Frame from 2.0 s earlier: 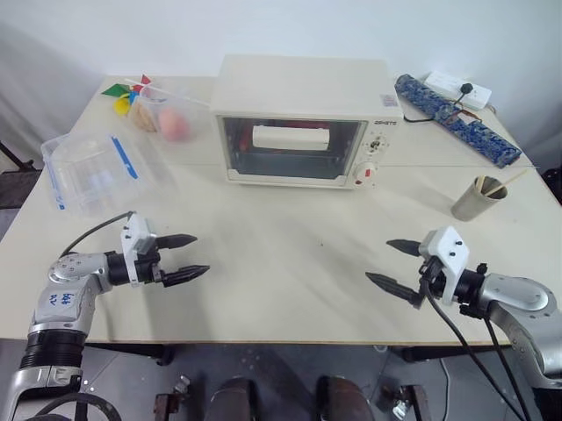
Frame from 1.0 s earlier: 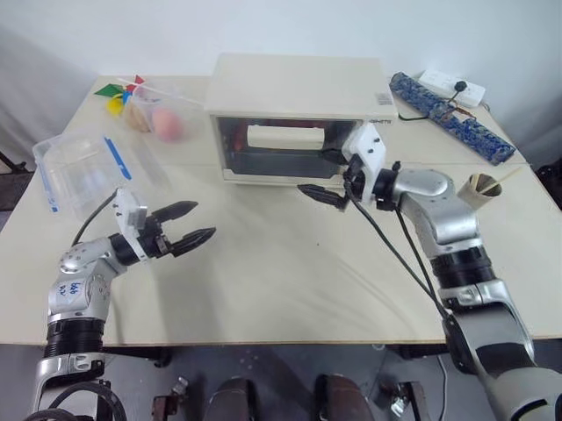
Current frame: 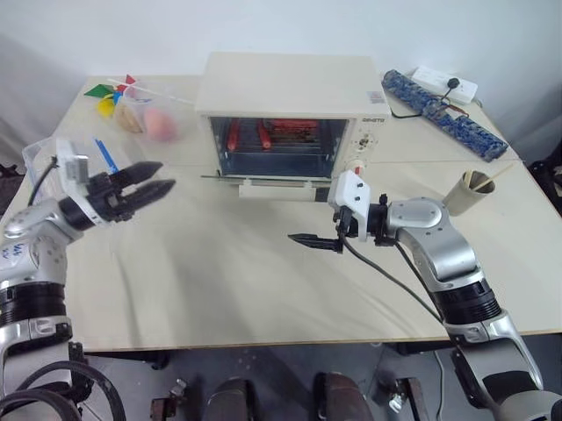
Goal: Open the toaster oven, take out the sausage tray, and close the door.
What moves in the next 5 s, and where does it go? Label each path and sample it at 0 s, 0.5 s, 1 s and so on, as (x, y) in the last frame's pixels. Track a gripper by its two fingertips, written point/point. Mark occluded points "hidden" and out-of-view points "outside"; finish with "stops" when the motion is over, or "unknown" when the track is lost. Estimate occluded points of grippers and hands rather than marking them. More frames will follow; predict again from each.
white toaster oven: (291, 118) (292, 117) (298, 118) (307, 125) (308, 126) (303, 126) (296, 126) (286, 127) (282, 127) (278, 127) (275, 126)
glass oven door with white handle: (278, 182) (279, 181) (286, 190) (302, 206) (303, 209) (302, 226) (295, 227) (288, 229) (285, 230) (283, 231) (278, 229)
metal baking tray: (278, 135) (279, 134) (282, 136) (287, 147) (288, 146) (284, 146) (279, 146) (271, 147) (267, 148) (264, 148) (264, 158)
red sausage: (233, 134) (233, 133) (236, 136) (241, 152) (243, 151) (239, 151) (233, 152) (224, 153) (220, 153) (217, 153) (217, 161)
split red sausage: (263, 132) (263, 131) (267, 133) (272, 146) (274, 145) (269, 145) (264, 145) (256, 147) (253, 148) (249, 148) (249, 157)
red sausage: (293, 124) (295, 123) (298, 124) (301, 135) (302, 134) (298, 133) (293, 133) (284, 135) (281, 135) (278, 136) (279, 143)
left gripper: (163, 164)/(176, 182) (195, 166)/(197, 170) (224, 171)/(225, 175) (231, 186)/(232, 189) (243, 204)/(244, 206) (250, 223)/(251, 225) (241, 204)/(244, 208) (224, 195)/(230, 203) (212, 196)/(224, 212) (209, 193)/(226, 216) (218, 170)/(234, 190)
right gripper: (302, 192)/(287, 236) (302, 193)/(286, 236) (313, 214)/(299, 255) (343, 253)/(339, 293) (346, 246)/(340, 287) (378, 227)/(370, 263) (319, 180)/(316, 198) (295, 165)/(294, 178) (288, 162)/(287, 172) (281, 159)/(281, 167) (281, 169)/(282, 175)

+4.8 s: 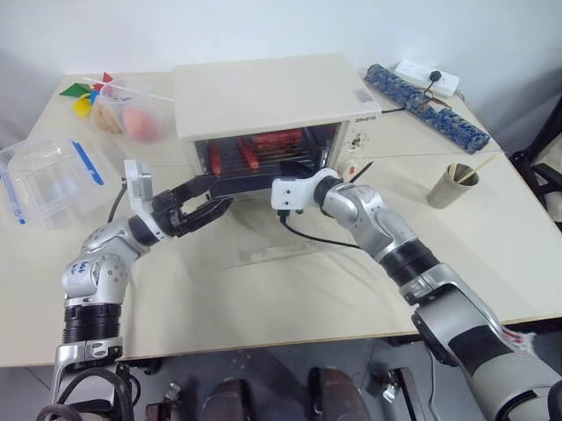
white toaster oven: (274, 127) (277, 125) (277, 125) (283, 124) (290, 124) (295, 125) stops
glass oven door with white handle: (280, 232) (276, 225) (276, 225) (281, 223) (286, 221) stops
metal baking tray: (263, 153) (266, 165) (268, 178) (272, 194) (274, 200) (276, 197) (270, 203) (269, 210) (265, 215) (259, 226) (250, 230)
red sausage: (215, 157) (219, 168) (219, 182) (220, 200) (219, 209) (217, 209) (231, 211) (241, 215) (238, 221) (236, 231) (231, 234)
split red sausage: (248, 153) (251, 164) (253, 177) (255, 194) (256, 200) (258, 198) (254, 204) (252, 210) (249, 216) (247, 224) (241, 228)
red sausage: (277, 138) (284, 151) (286, 163) (289, 177) (291, 181) (293, 177) (287, 182) (284, 186) (279, 189) (274, 200) (265, 203)
left gripper: (217, 177)/(233, 198) (220, 159)/(236, 179) (220, 157)/(237, 177) (203, 153)/(220, 171) (198, 178)/(208, 188) (209, 214)/(206, 221) (224, 212)/(221, 219) (234, 211)/(231, 218) (232, 218)/(228, 225) (230, 228)/(227, 234) (224, 232)/(221, 238)
right gripper: (279, 162)/(280, 168) (284, 179)/(285, 185) (285, 195)/(287, 201) (289, 212)/(292, 218) (293, 218)/(295, 224) (294, 217)/(297, 223) (290, 221)/(294, 227) (289, 225)/(292, 231) (286, 231)/(290, 237) (290, 214)/(292, 246) (314, 213)/(309, 258)

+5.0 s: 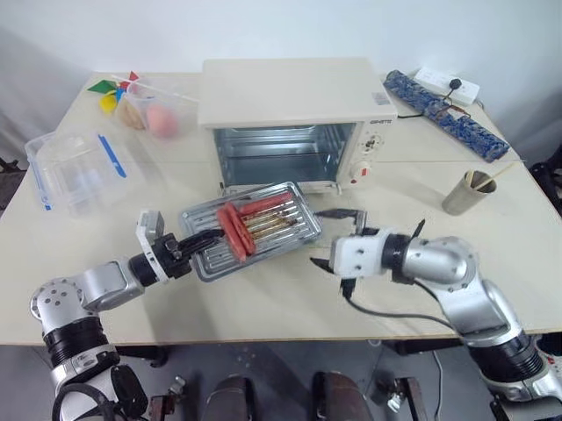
white toaster oven: (295, 125) (295, 125) (295, 125) (295, 125) (295, 125) (295, 125) (298, 124) (302, 124) (310, 124) (317, 125) (310, 126)
glass oven door with white handle: (289, 220) (289, 220) (288, 219) (286, 212) (285, 178) (285, 158) (287, 158) (291, 157) (299, 156) (305, 157) (299, 159)
metal baking tray: (250, 230) (235, 231) (190, 246) (151, 254) (140, 256) (162, 264) (197, 263) (232, 255) (273, 250) (300, 249) (295, 253)
red sausage: (231, 234) (216, 236) (180, 255) (145, 264) (134, 267) (154, 273) (184, 271) (213, 261) (250, 253) (278, 248) (279, 250)
split red sausage: (241, 228) (224, 229) (186, 245) (149, 253) (138, 255) (159, 262) (191, 261) (222, 253) (260, 247) (288, 245) (288, 248)
red sausage: (265, 203) (245, 201) (199, 213) (158, 218) (146, 220) (170, 228) (208, 230) (245, 225) (289, 226) (317, 232) (317, 239)
left gripper: (224, 232)/(221, 238) (207, 235)/(205, 242) (169, 256)/(170, 263) (132, 267)/(134, 274) (121, 270)/(123, 276) (141, 274)/(143, 280) (172, 269)/(173, 275) (203, 256)/(201, 262) (243, 245)/(239, 251) (271, 237)/(267, 242) (264, 230)/(260, 237)
right gripper: (314, 213)/(309, 258) (358, 200)/(350, 234) (352, 221)/(348, 233) (338, 223)/(337, 227) (329, 179)/(329, 182) (328, 150)/(328, 154) (332, 161)/(332, 165) (338, 182)/(338, 185) (364, 218)/(362, 245) (386, 232)/(380, 271) (391, 233)/(384, 271)

